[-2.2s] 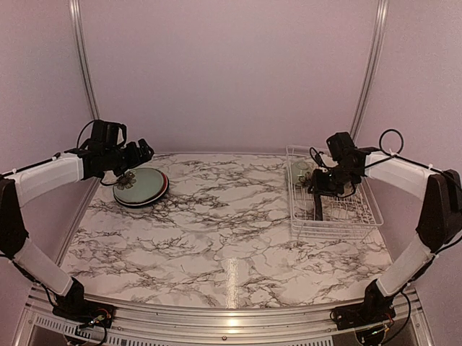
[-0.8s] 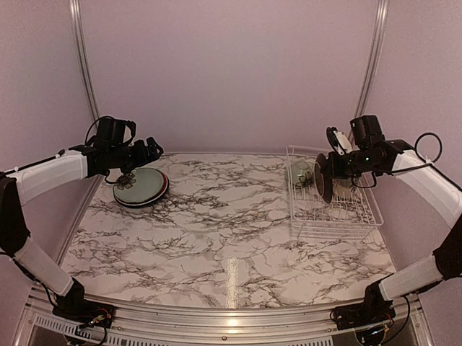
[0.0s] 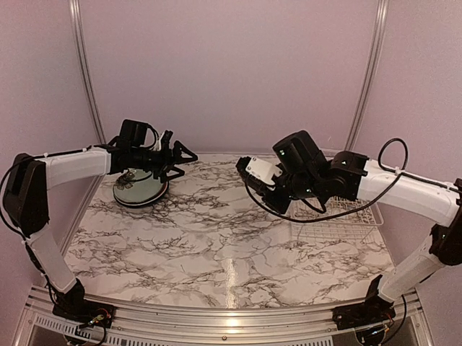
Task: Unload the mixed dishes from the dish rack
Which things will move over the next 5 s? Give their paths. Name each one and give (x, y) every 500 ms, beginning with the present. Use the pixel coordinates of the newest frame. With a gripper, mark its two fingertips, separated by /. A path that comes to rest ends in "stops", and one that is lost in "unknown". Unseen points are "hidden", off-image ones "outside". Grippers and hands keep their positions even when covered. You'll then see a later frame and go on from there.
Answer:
red floral plate: hidden hidden hidden hidden (228, 190) (193, 181) (142, 169) (140, 172) (140, 178) (140, 182) (140, 183)
robot's left gripper: (184, 174)/(197, 159) (207, 189)/(220, 177) (223, 201)/(229, 194) (225, 204)/(226, 202) (224, 200)/(225, 199) (176, 176)/(177, 174) (126, 173)/(127, 172) (125, 177)/(125, 176) (125, 184)/(126, 182) (122, 189)/(127, 182) (111, 185)/(123, 172)
robot's right gripper: (259, 192)/(260, 191) (241, 207)/(241, 205) (239, 211)/(240, 210) (239, 216)/(239, 214) (234, 228)/(240, 201) (238, 208)/(253, 177) (281, 163)/(307, 147) (307, 147)/(334, 140) (306, 147)/(333, 140) (307, 150)/(333, 143) (306, 151)/(333, 144)

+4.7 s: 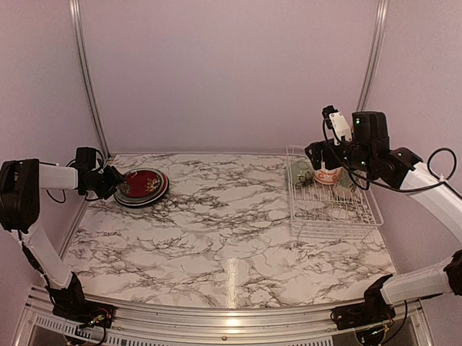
tall patterned mug: (347, 179) (347, 179) (347, 179) (347, 179) (347, 179) (348, 179) (349, 178) (339, 169) (320, 153) (283, 146) (255, 153)
robot's left gripper: (116, 189)/(125, 178) (108, 170)/(122, 156) (114, 130)/(132, 119) (116, 132)/(134, 125) (115, 134)/(134, 127) (116, 136)/(135, 129) (117, 137)/(135, 129) (123, 142)/(140, 134) (157, 150)/(169, 136) (222, 164)/(227, 150) (233, 163)/(236, 149)
robot's right gripper: (306, 150)/(333, 143) (305, 152)/(331, 146) (331, 152)/(356, 158) (341, 155)/(363, 166) (341, 164)/(361, 173) (343, 166)/(361, 172) (342, 164)/(361, 169) (343, 150)/(362, 157) (328, 135)/(341, 145) (294, 130)/(299, 141) (268, 136)/(268, 148)

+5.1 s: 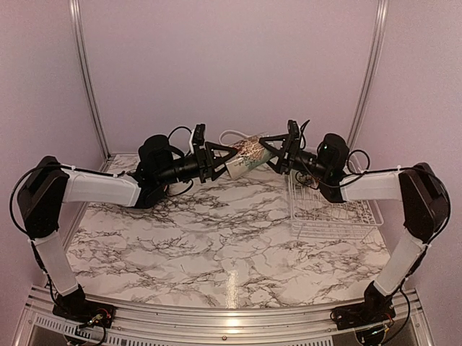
tall patterned mug: (248, 156) (244, 157) (234, 161) (197, 172) (140, 184) (111, 200) (100, 215) (100, 215) stops
robot's left gripper: (234, 161)/(236, 152) (235, 156)/(235, 154) (227, 159)/(227, 157) (197, 168)/(198, 166) (143, 175)/(145, 174) (105, 199)/(107, 199) (108, 208)/(111, 208) (108, 209)/(111, 208) (100, 203)/(113, 201) (102, 159)/(122, 149) (135, 131)/(153, 125)
robot's right gripper: (261, 140)/(260, 153) (257, 142)/(254, 155) (253, 148)/(252, 160) (254, 150)/(260, 162) (257, 148)/(273, 155) (277, 142)/(300, 146) (292, 139)/(316, 141) (288, 142)/(312, 141) (287, 142)/(310, 141) (298, 146)/(325, 146) (313, 158)/(337, 162)

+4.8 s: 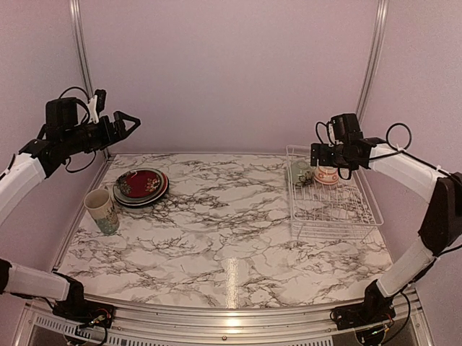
pale green bowl: (302, 173) (302, 173) (302, 173) (302, 173) (302, 173) (304, 175) (308, 171) (314, 165) (306, 160) (264, 161) (241, 169)
robot's left gripper: (121, 131)/(139, 122) (136, 138)/(154, 134) (130, 138)/(150, 135) (131, 138)/(150, 135) (131, 138)/(150, 136) (132, 140)/(151, 137) (134, 142)/(153, 139) (146, 151)/(163, 143) (200, 173)/(208, 157) (223, 168)/(223, 147) (228, 169)/(227, 148)
robot's right gripper: (312, 157)/(338, 159) (302, 155)/(322, 158) (296, 162)/(313, 164) (295, 164)/(311, 166) (297, 163)/(309, 164) (299, 165)/(311, 166) (306, 160)/(318, 162) (320, 152)/(330, 158) (313, 147)/(319, 155) (272, 145)/(278, 152) (247, 156)/(252, 163)

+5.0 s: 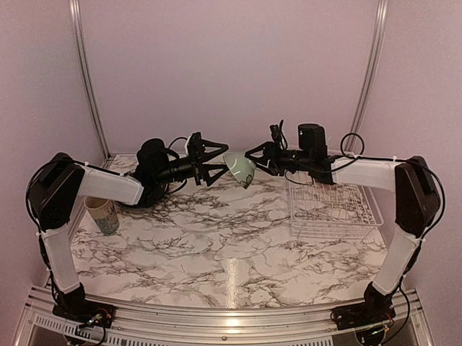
pale green bowl: (240, 169) (236, 169) (234, 167) (231, 184) (200, 178) (188, 178) (183, 182) (186, 185) (190, 185) stops
robot's left gripper: (228, 168)/(228, 149) (229, 163)/(229, 153) (229, 158)/(229, 157) (228, 173)/(228, 172) (208, 170)/(210, 170) (194, 183)/(196, 183) (195, 188)/(196, 188) (193, 187)/(199, 189) (191, 180)/(206, 184) (166, 131)/(191, 135) (110, 115)/(142, 119)
robot's right gripper: (246, 155)/(251, 162) (241, 155)/(247, 162) (239, 152)/(244, 160) (240, 151)/(251, 160) (259, 150)/(275, 157) (269, 152)/(286, 159) (271, 151)/(288, 158) (271, 152)/(288, 159) (271, 153)/(288, 159) (279, 157)/(300, 162) (319, 144)/(341, 150)

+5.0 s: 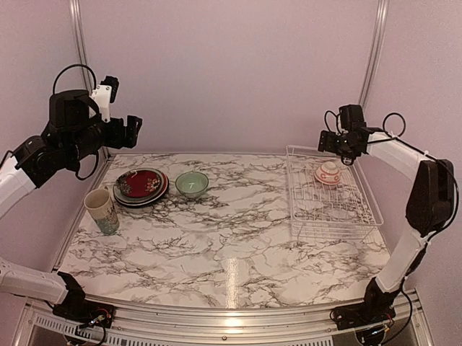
white bowl with red pattern: (328, 173) (328, 173) (328, 173) (328, 173) (328, 173) (331, 176) (328, 168) (321, 161) (283, 156) (245, 165) (231, 167)
robot's left gripper: (110, 117)/(142, 122) (99, 122)/(132, 127) (101, 122)/(133, 127) (104, 123)/(135, 128) (104, 123)/(136, 128) (106, 124)/(138, 129) (113, 128)/(143, 133) (128, 132)/(157, 135) (190, 145)/(203, 137) (213, 162)/(217, 146) (224, 165)/(225, 154)
robot's right gripper: (319, 145)/(341, 151) (321, 158)/(341, 162) (323, 164)/(340, 167) (325, 164)/(338, 167) (325, 165)/(336, 167) (328, 167)/(338, 169) (330, 156)/(340, 160) (326, 150)/(335, 155) (286, 144)/(293, 149) (242, 157)/(248, 162) (237, 154)/(242, 158)

